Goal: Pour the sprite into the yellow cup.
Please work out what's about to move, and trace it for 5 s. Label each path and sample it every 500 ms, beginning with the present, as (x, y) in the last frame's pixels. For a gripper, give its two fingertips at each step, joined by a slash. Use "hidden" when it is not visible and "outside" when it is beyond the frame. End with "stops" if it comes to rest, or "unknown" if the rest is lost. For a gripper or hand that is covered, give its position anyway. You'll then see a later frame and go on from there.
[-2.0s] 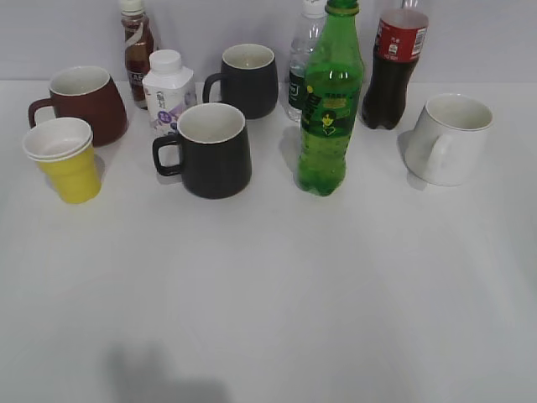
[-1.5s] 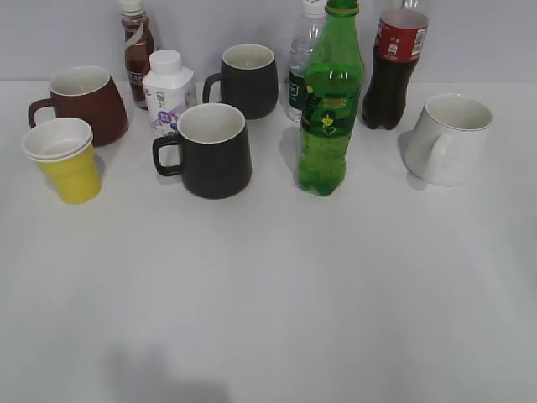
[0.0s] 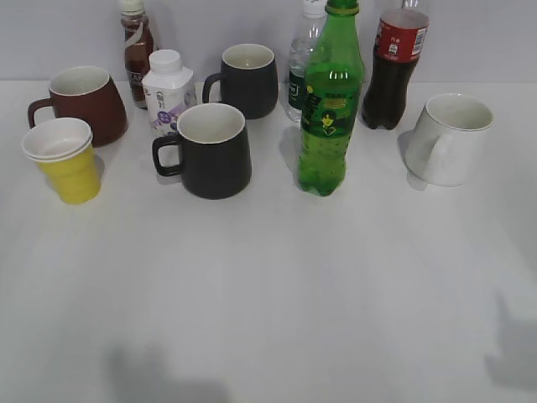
yellow paper cup: (65, 160) (65, 160) (65, 160) (65, 160) (66, 160) (68, 158) (74, 154) (80, 151) (73, 158) (92, 179) (118, 195)
robot's left gripper: outside outside outside outside outside/(26, 185) (52, 189)/(97, 198) (70, 162)/(113, 169) (83, 148)/(113, 153) (76, 155)/(105, 162) (110, 175)/(135, 187) (139, 189)/(160, 205)
robot's right gripper: outside outside (525, 114)/outside (439, 124)/(494, 108) (407, 129)/(460, 113) (410, 107)/(464, 93) (411, 105)/(465, 93) (394, 109)/(447, 92) (339, 142)/(384, 121) (307, 143)/(347, 125) (294, 128)/(330, 114)

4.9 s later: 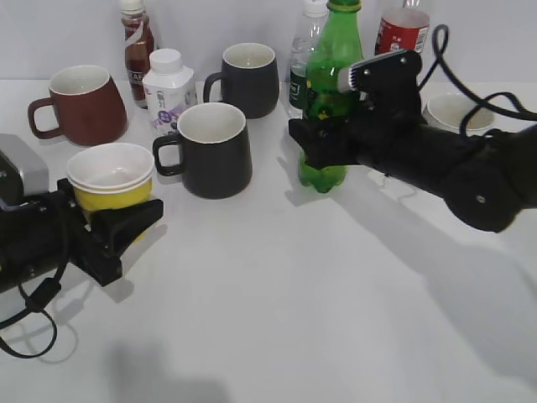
yellow paper cup: (114, 195) (129, 196) (184, 186) (205, 182) (211, 188) (221, 194) (229, 205) (231, 213) (232, 219) (232, 223) (233, 226)
green Sprite bottle: (331, 97) (331, 92) (315, 67) (309, 68) (308, 89) (306, 107) (306, 116) (307, 118) stops
robot's left gripper: (136, 190)/(157, 207) (152, 190)/(171, 210) (207, 180)/(225, 204) (232, 179)/(250, 204) (230, 187)/(248, 212) (243, 188)/(260, 215) (252, 203)/(266, 233) (254, 210)/(268, 240) (249, 220)/(263, 249) (251, 224)/(264, 255) (251, 225)/(264, 256)
robot's right gripper: (296, 127)/(334, 111) (298, 129)/(324, 118) (288, 115)/(311, 94) (309, 103)/(324, 68) (315, 112)/(321, 74) (320, 115)/(320, 77) (322, 115)/(319, 79) (326, 111)/(321, 75) (329, 106)/(323, 71) stops

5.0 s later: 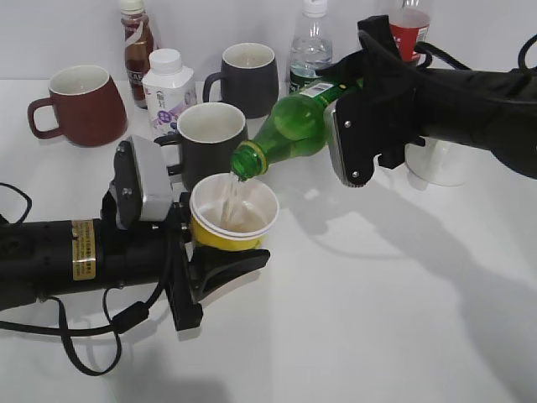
yellow paper cup: (233, 226) (233, 226) (233, 226) (233, 221) (232, 214) (215, 195) (142, 147) (79, 117) (89, 129) (99, 144) (101, 152)
green Sprite bottle: (310, 120) (310, 121) (311, 120) (311, 116) (310, 108) (313, 86) (325, 38) (338, 48) (342, 48) (346, 48) (339, 61)
robot's left gripper: (251, 225)/(264, 256) (251, 225)/(264, 256) (251, 224)/(264, 255) (252, 224)/(264, 255) (254, 221)/(267, 252) (247, 199)/(262, 227) (168, 140)/(192, 157) (84, 107)/(112, 117) (91, 124)/(117, 131) (113, 149)/(137, 156) (107, 160)/(144, 171)
robot's right gripper: (331, 105)/(324, 70) (331, 104)/(324, 70) (331, 104)/(324, 69) (333, 102)/(325, 68) (332, 102)/(326, 67) (326, 104)/(332, 67) (300, 78)/(324, 51) (310, 79)/(338, 64) stops

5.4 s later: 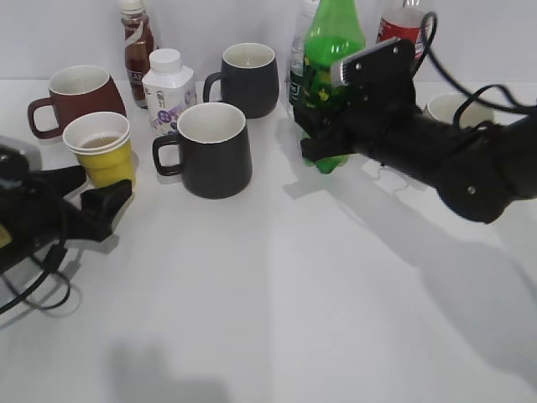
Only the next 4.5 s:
green Sprite bottle: (331, 76) (326, 90) stops
robot's left gripper: (86, 175)/(127, 187) (57, 183)/(99, 190) (9, 196)/(55, 191) outside outside stops
robot's right gripper: (300, 112)/(325, 99) (290, 127)/(322, 114) (307, 158)/(345, 143) (382, 213)/(428, 199) (519, 270)/outside outside stops

